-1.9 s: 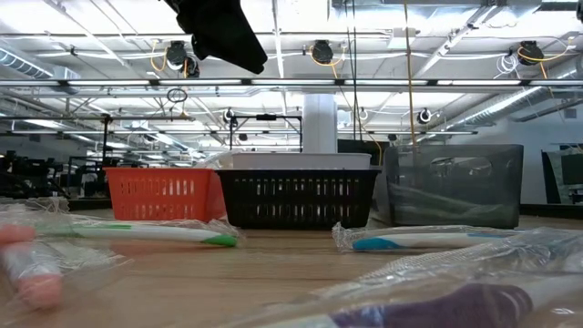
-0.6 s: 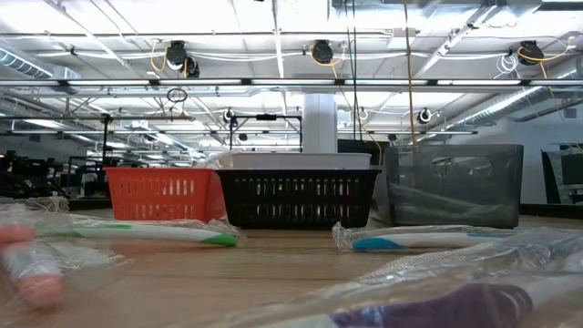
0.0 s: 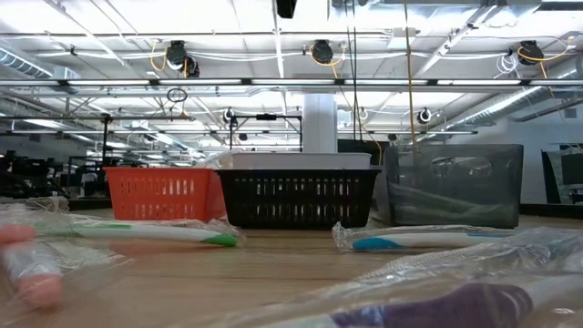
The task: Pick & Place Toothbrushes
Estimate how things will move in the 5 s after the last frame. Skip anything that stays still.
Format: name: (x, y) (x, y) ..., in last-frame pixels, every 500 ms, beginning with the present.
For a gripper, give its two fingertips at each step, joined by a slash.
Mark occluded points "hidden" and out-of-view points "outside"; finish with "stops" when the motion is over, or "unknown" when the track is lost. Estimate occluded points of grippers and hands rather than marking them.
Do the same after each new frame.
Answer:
wrapped blue and white toothbrush: hidden hidden (346, 9) (329, 29) (305, 70) (301, 112) (308, 151) (314, 191) stops
robot's left gripper: outside outside outside (342, 22)/(342, 21) (304, 86)/(304, 86) (297, 138)/(297, 138) (291, 155)/(293, 155) (290, 154)/(298, 153) (294, 151)/(301, 150) stops
robot's right gripper: outside outside outside outside outside outside/(401, 9) outside/(400, 14) outside/(400, 14) (439, 25)/(426, 48) (514, 140)/(487, 155) (524, 231)/(502, 232)

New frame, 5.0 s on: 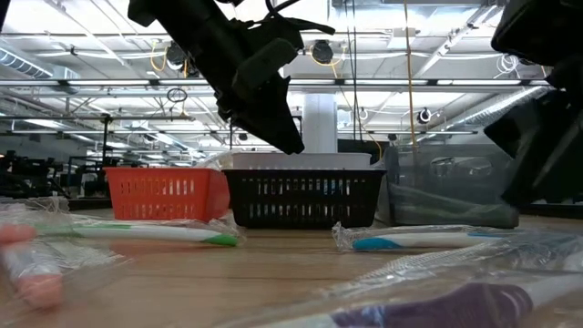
wrapped blue and white toothbrush: (454, 241) (454, 240) (474, 239) (469, 56) (547, 5) hidden hidden hidden hidden hidden (319, 56)
robot's left gripper: (294, 151)/(301, 150) (294, 151)/(301, 150) (294, 151)/(302, 150) (311, 136)/(319, 134) (368, 62)/(377, 49) outside outside outside outside outside (317, 38)/(318, 37)
robot's right gripper: (524, 231)/(502, 232) (540, 292)/(516, 286) (552, 278)/(549, 278) (474, 89)/(472, 90) outside outside outside outside outside outside outside/(420, 4)

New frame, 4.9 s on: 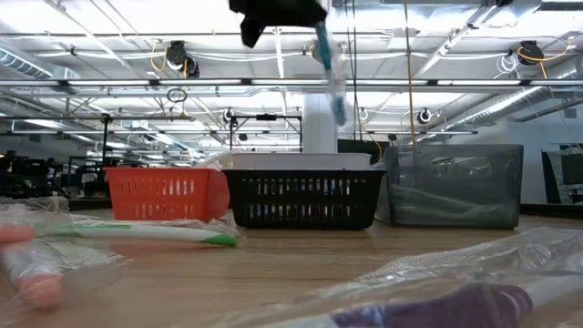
wrapped blue and white toothbrush: (325, 50) (293, 80) (283, 95) (282, 105) (286, 117) (289, 147) (299, 195) stops
robot's left gripper: (324, 19)/(325, 19) (301, 53)/(301, 53) (296, 75)/(296, 74) (295, 81)/(296, 81) (297, 100)/(299, 97) (295, 102)/(299, 93) (294, 101)/(297, 89) (281, 72)/(278, 56) (271, 70)/(268, 55) stops
robot's right gripper: outside/(419, 1) outside/(420, 6) outside/(420, 9) (419, 1)/(421, 11) (419, 3)/(421, 12) (420, 5)/(422, 14) outside/(421, 10) (496, 7)/(472, 35) outside outside outside

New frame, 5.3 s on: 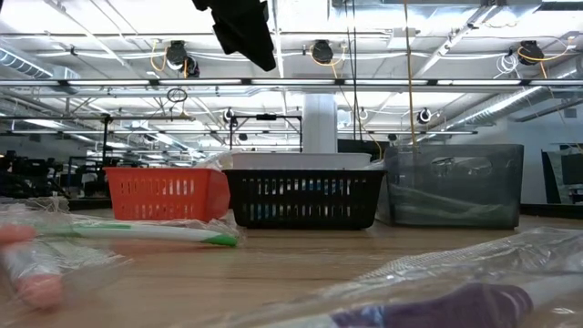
wrapped green and white toothbrush: hidden hidden hidden hidden (480, 8) (421, 4) (394, 6) (397, 7) hidden hidden hidden
robot's left gripper: (272, 69)/(269, 55) (275, 67)/(273, 52) (280, 64)/(278, 49) (323, 28)/(325, 7) outside outside (424, 1)/outside outside outside outside outside
robot's right gripper: outside outside outside (580, 53)/(580, 53) outside outside outside outside outside outside outside

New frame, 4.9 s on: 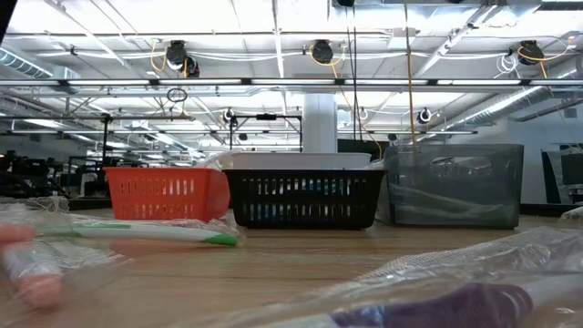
wrapped green and white toothbrush: hidden hidden hidden (414, 40) (414, 101) (424, 146) (422, 146) (442, 206) stops
robot's left gripper: outside outside outside (294, 39)/(295, 18) (255, 43)/(248, 24) (249, 34)/(239, 11) (249, 35)/(239, 12) (233, 44)/(222, 23) (176, 31)/outside (60, 131)/(9, 117) outside
robot's right gripper: outside outside outside (402, 10)/(402, 11) (397, 102)/(397, 103) (416, 158)/(417, 158) (414, 157)/(417, 164) (414, 155)/(418, 166) (410, 87)/(406, 107) (422, 75)/(416, 96) (418, 77)/(412, 97)

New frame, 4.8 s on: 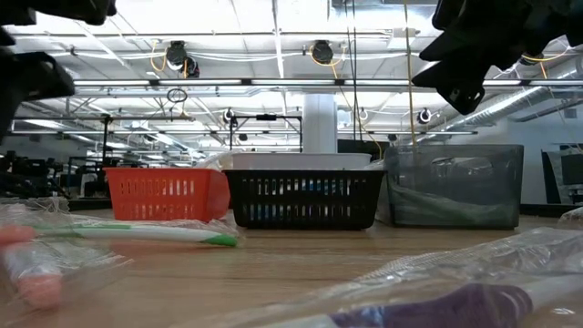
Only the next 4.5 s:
wrapped green and white toothbrush: (120, 233) (120, 233) (127, 207) (143, 141) (159, 75) (218, 23) (268, 7) (300, 6) (325, 9) (322, 6)
robot's left gripper: outside outside outside outside outside (192, 24)/(192, 24) outside (304, 4)/(304, 4) (320, 12)/(320, 12) (320, 3)/(320, 3)
robot's right gripper: (418, 77)/(412, 97) (418, 77)/(412, 97) (418, 77)/(412, 97) (418, 77)/(412, 97) (418, 77)/(412, 97) (392, 20)/(384, 44) outside outside outside outside/(344, 2)

